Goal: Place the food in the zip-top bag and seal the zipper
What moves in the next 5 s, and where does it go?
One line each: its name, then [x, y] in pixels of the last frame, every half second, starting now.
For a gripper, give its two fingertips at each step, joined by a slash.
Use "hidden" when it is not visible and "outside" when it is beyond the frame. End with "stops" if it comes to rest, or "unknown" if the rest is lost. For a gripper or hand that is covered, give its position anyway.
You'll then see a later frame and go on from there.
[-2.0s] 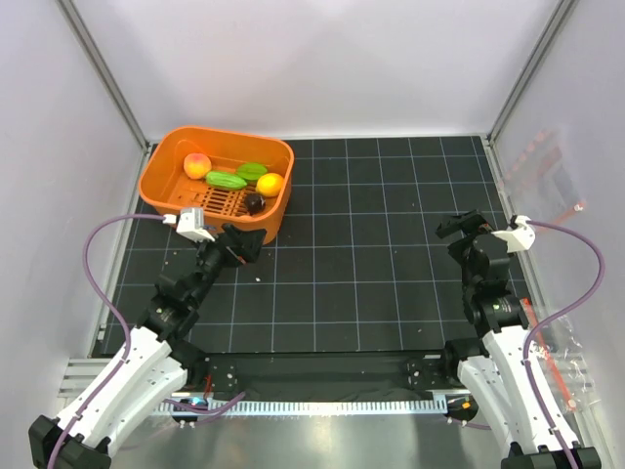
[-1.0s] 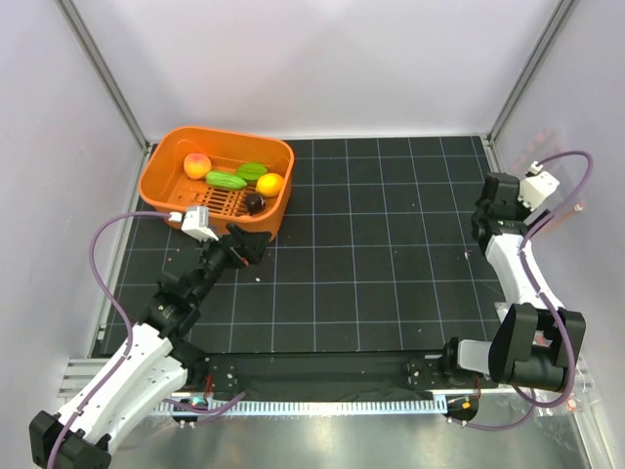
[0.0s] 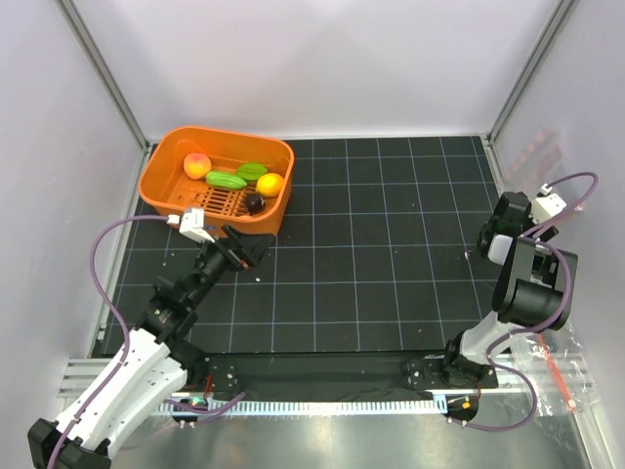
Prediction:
clear zip-top bag with pink dots: [543, 179] [543, 179] [540, 182] [523, 197] [492, 206] [417, 203] [330, 230] [334, 233] [338, 235] [345, 238] [340, 242]
robot's left gripper: [249, 236]/[271, 233] [251, 239]/[272, 236] [251, 239]/[272, 236] [250, 239]/[270, 237] [249, 239]/[269, 237] [252, 238]/[276, 234] [257, 236]/[280, 236] [274, 240]/[295, 245] [305, 252]/[327, 272] [313, 249]/[340, 272] [316, 246]/[346, 269]
robot's right gripper: [519, 219]/[540, 242] [527, 220]/[546, 242] [532, 218]/[544, 230] [541, 220]/[541, 220] [531, 194]/[531, 194] [426, 167]/[426, 167] [353, 215]/[353, 215] [354, 224]/[354, 224] [362, 228]/[362, 228] [365, 230]/[365, 230] [360, 233]/[360, 233]

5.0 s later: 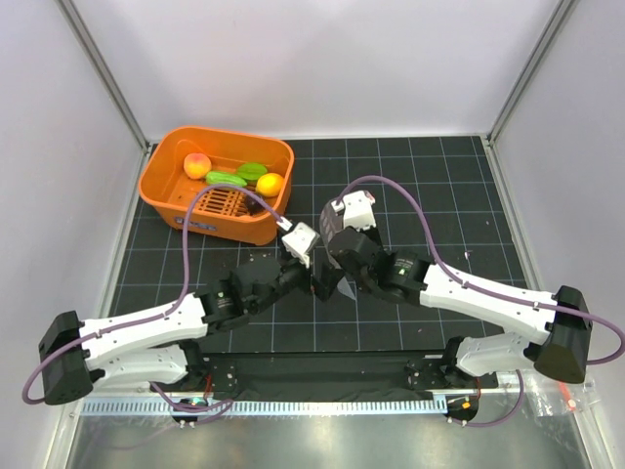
clear zip-top bag with pink dots: [341, 242] [334, 239] [302, 228] [293, 238] [279, 236] [275, 240] [277, 243] [279, 246] [277, 253] stops
robot's left gripper: [316, 246]/[345, 269] [326, 246]/[329, 248] [288, 233]/[288, 233] [289, 241]/[289, 241] [268, 234]/[268, 234] [258, 234]/[258, 234] stops
robot's right gripper: [360, 233]/[361, 232] [358, 234]/[359, 234] [355, 242]/[385, 231] [333, 256]/[360, 235] [309, 261]/[334, 246] [311, 249]/[326, 255] [291, 253]/[306, 258] [267, 275]/[290, 260] [253, 311]/[276, 289] [247, 305]/[276, 284] [258, 286]/[285, 273]

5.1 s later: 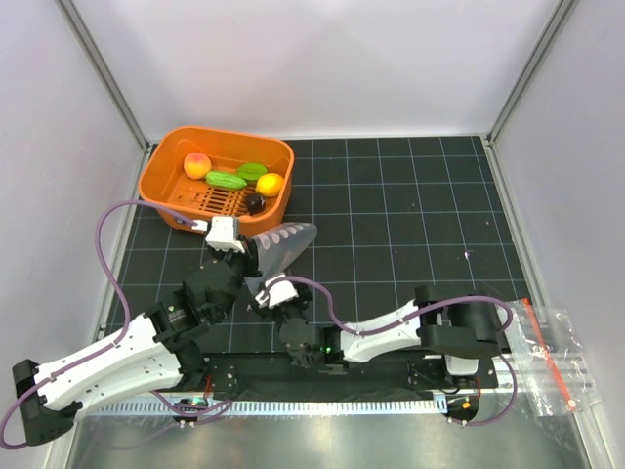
clear zip-top bag with pink dots: [276, 254] [279, 256] [281, 254] [282, 248] [275, 247] [281, 257] [302, 254] [314, 260] [338, 241] [330, 249] [319, 263]
robot's left gripper: [257, 237]/[257, 237] [260, 238]/[260, 238] [266, 240]/[266, 240] [260, 239]/[260, 239] [251, 238]/[251, 238] [259, 234]/[268, 235] [272, 238]/[302, 250] [293, 240]/[318, 255] [296, 240]/[324, 259] [301, 242]/[329, 264] [309, 246]/[336, 268]
robot's right gripper: [262, 282]/[288, 270] [256, 288]/[285, 271] [252, 285]/[282, 269] [270, 274]/[294, 264] [291, 274]/[299, 269] [292, 268]/[292, 268] [331, 243]/[331, 243] [323, 239]/[323, 239] [356, 216]/[357, 216] [337, 200]/[337, 200] [327, 238]/[327, 238]

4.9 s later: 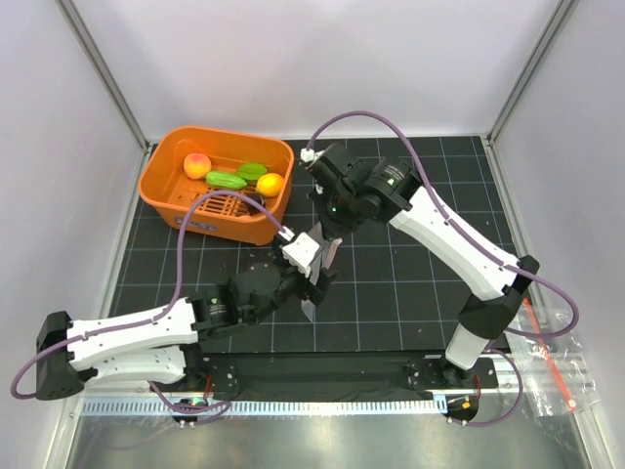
clear zip-top bag with pink dots: [318, 264] [322, 253] [326, 249] [328, 236] [328, 219] [333, 227] [340, 241] [338, 256] [326, 274] [311, 290] [303, 289]
robot's left gripper: [308, 248]/[336, 271] [300, 240]/[327, 256] [285, 233]/[313, 243] [277, 226]/[302, 232] [282, 232]/[310, 247] [301, 244]/[326, 266] [314, 253]/[315, 253] [325, 263]/[325, 263] [315, 256]/[316, 256] [301, 282]/[301, 282] [289, 278]/[289, 279]
robot's right gripper: [326, 235]/[326, 235] [336, 246]/[336, 246] [332, 262]/[332, 262] [328, 261]/[328, 261] [344, 220]/[344, 220] [332, 224]/[333, 224] [328, 225]/[341, 227] [371, 214]/[406, 216] [365, 221]/[400, 216] [369, 221]/[406, 216] [357, 242]/[388, 227]

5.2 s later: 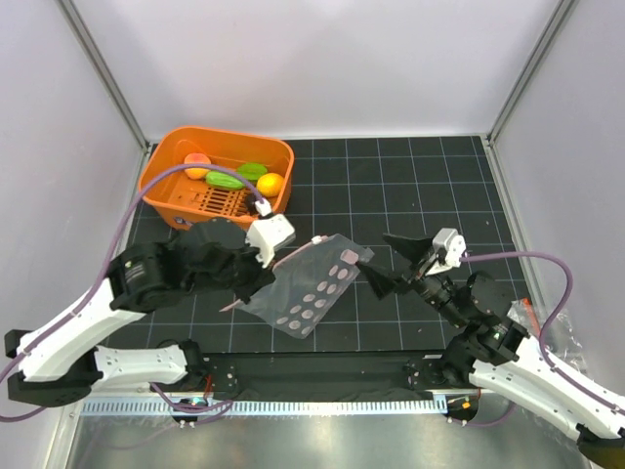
clear zip-top bag with pink dots: [301, 285] [300, 296] [306, 311] [303, 313] [303, 310] [303, 310] [301, 312] [298, 310] [315, 299] [348, 282] [378, 266]
robot's left gripper: [276, 278]/[276, 278] [294, 301]/[294, 302] [293, 307]/[293, 307] [294, 311]/[294, 312] [286, 274]/[302, 306] [314, 254]/[327, 280] [330, 260]/[340, 284] [339, 265]/[340, 267] [334, 269]/[334, 270] [311, 274]/[311, 275] [314, 268]/[314, 269]
robot's right gripper: [356, 260]/[380, 234] [342, 282]/[357, 247] [339, 290]/[348, 257] [336, 278]/[336, 277] [335, 277]/[335, 277] [332, 276]/[332, 276] [329, 274]/[330, 274] [329, 275]/[329, 275] [331, 275]/[331, 275] [349, 259]/[349, 259] [417, 224]/[417, 224]

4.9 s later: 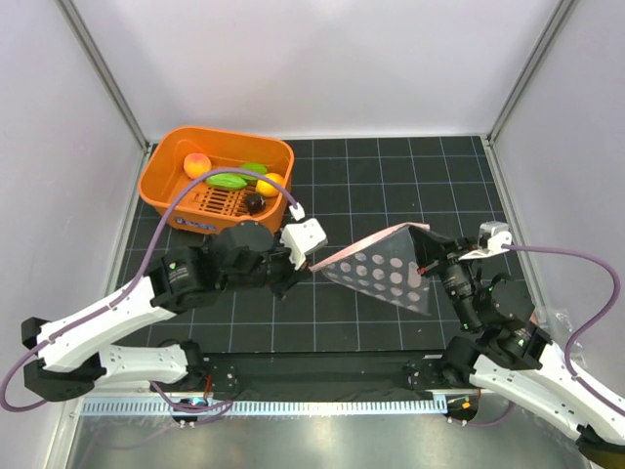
clear zip-top bag with pink dots: [381, 266] [358, 271] [331, 287] [330, 294] [330, 300] [329, 302] [328, 304] [328, 303] [325, 303] [327, 297] [327, 296]
robot's left gripper: [310, 271]/[311, 272] [293, 254]/[310, 277] [290, 247]/[308, 269] [300, 260]/[314, 283] [305, 264]/[316, 288] [307, 264]/[319, 286] [311, 268]/[322, 289] [321, 284]/[321, 284] [310, 270]/[321, 290] [317, 274]/[328, 299] [312, 269]/[324, 296]
robot's right gripper: [413, 223]/[413, 223] [399, 226]/[399, 226] [343, 264]/[343, 263] [340, 270]/[340, 270] [340, 271]/[340, 271] [339, 272]/[339, 272] [338, 273]/[338, 273] [338, 273]/[338, 272] [338, 267]/[338, 267] stops

